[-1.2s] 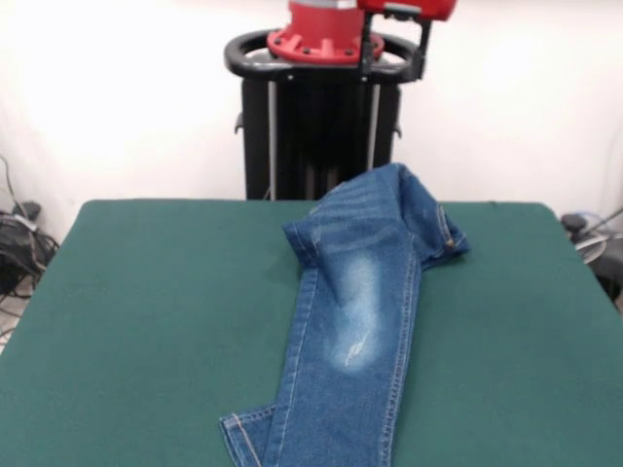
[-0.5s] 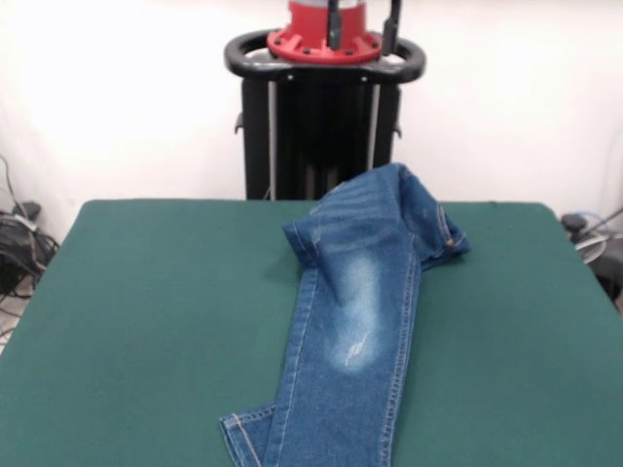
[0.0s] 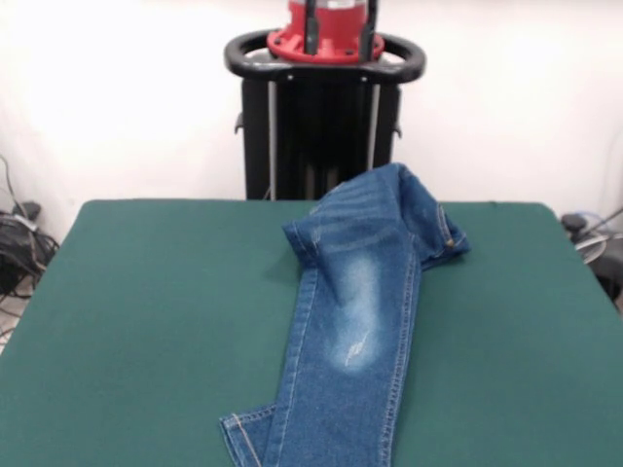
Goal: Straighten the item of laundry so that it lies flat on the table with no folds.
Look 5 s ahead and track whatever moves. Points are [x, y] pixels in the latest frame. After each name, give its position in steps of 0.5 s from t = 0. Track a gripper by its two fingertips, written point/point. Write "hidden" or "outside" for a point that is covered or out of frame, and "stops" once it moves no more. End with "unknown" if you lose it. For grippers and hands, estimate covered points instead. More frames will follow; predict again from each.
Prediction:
gripper: [359, 61]/[321, 57] [298, 114]/[263, 110] [305, 146]/[271, 143] [337, 170]/[304, 170] [351, 192]/[320, 194] [361, 206]/[331, 209] [363, 214]/[335, 217] [344, 214]/[316, 217] [326, 210]/[298, 213] [336, 211]/[308, 215] [341, 218]/[314, 222]

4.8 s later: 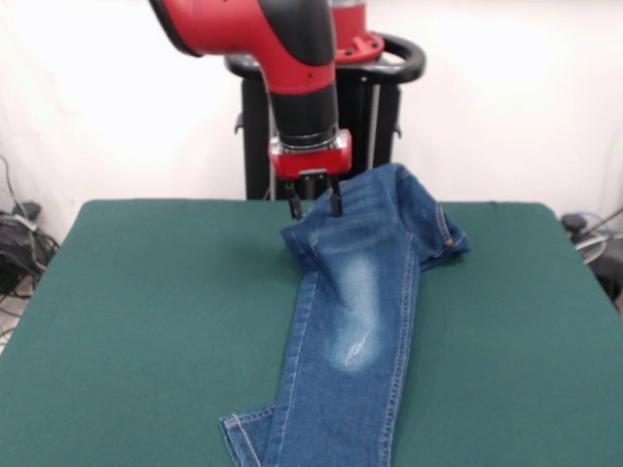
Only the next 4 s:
gripper: [339, 214]/[312, 218] [346, 219]/[319, 223] [353, 220]/[338, 222] [348, 221]/[348, 221] [339, 213]/[339, 213] [329, 178]/[329, 178] [340, 160]/[315, 163] [347, 167]/[315, 171] [360, 206]/[330, 210]

